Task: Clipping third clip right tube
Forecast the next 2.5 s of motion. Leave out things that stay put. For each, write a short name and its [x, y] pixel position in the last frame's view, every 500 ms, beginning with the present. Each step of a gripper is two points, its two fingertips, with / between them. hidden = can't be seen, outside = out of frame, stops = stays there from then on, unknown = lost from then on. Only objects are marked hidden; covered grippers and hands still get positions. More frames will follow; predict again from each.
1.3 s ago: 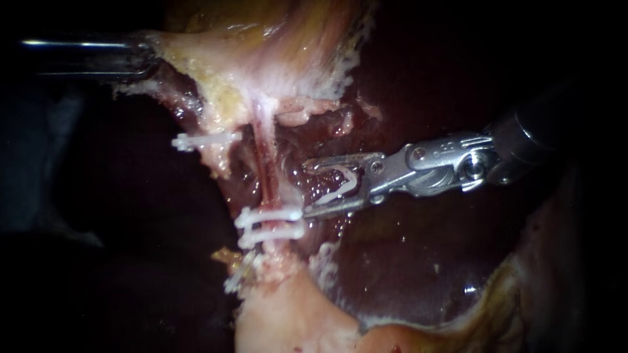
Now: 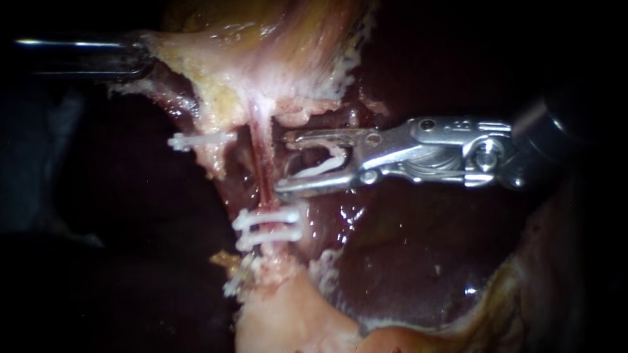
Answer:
white surgical clip: [316, 160] [294, 161] [272, 163] [265, 161] [261, 160] hidden
right gripper: [284, 137]/[277, 187] [262, 139]/[253, 191] [241, 141]/[229, 195] [229, 139]/[220, 195] [219, 138]/[213, 197] [207, 146]/[205, 178]

